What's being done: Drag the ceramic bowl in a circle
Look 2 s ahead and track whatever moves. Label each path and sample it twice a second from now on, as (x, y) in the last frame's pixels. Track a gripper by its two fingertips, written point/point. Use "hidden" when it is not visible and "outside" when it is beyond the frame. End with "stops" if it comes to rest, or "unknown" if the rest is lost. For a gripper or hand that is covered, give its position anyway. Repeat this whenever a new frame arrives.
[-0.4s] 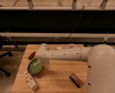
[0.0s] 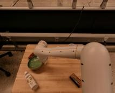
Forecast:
green ceramic bowl: (35, 63) (39, 56) (45, 55) (49, 58) (51, 60)
robot's right gripper: (45, 65)/(42, 64) (48, 59)/(45, 58) (53, 59)/(51, 58) (58, 62)/(56, 60) (59, 67)/(56, 64)

